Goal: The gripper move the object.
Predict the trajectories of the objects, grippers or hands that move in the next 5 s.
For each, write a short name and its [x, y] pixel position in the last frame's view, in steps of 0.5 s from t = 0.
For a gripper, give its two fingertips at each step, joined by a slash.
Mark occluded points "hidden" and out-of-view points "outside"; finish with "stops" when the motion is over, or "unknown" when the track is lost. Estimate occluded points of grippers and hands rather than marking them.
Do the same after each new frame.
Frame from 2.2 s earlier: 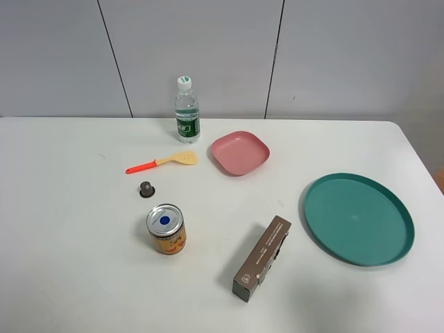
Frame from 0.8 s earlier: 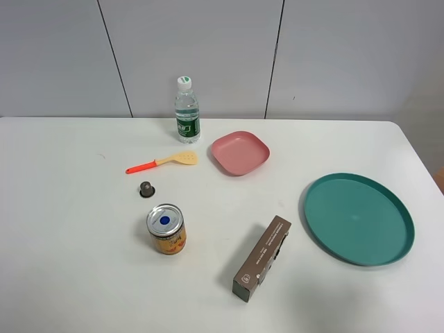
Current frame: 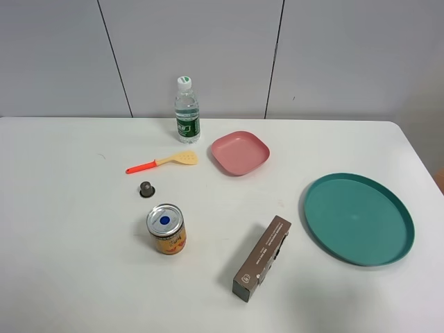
black robot gripper: outside outside outside outside outside outside outside [106, 145]/[122, 146] [116, 155]/[131, 157] [133, 173]/[146, 176] [139, 184]/[151, 189]

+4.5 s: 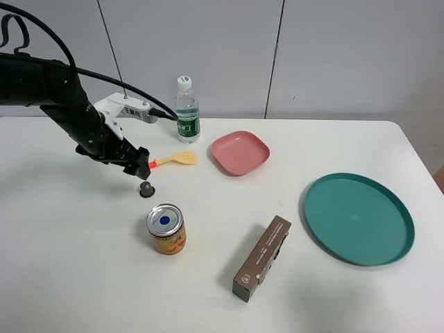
black robot gripper: [134, 173]/[147, 177] [140, 184]/[151, 189] [144, 190]/[155, 194] [147, 195]/[159, 198] [148, 196]/[162, 199] [147, 195]/[160, 197] [148, 196]/[161, 193] [148, 195]/[163, 190] stops

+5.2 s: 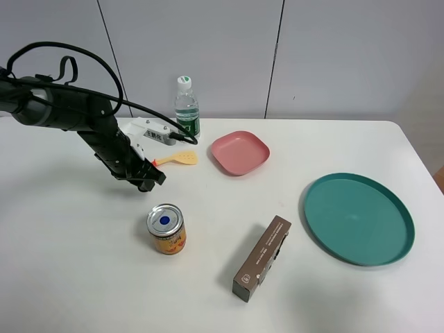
small dark coffee capsule: [146, 184] [158, 145] [191, 107] [206, 120] [221, 133] [229, 146] [228, 157] stops
black robot gripper: [145, 186]/[162, 182] [157, 147]/[173, 142] [190, 109]/[206, 105] [204, 122]/[221, 119] [219, 136]/[236, 133] [228, 147]/[245, 145] [230, 155]/[244, 155] [218, 140]/[232, 142] [206, 125]/[220, 128] [184, 111]/[201, 116] [126, 101]/[160, 107]

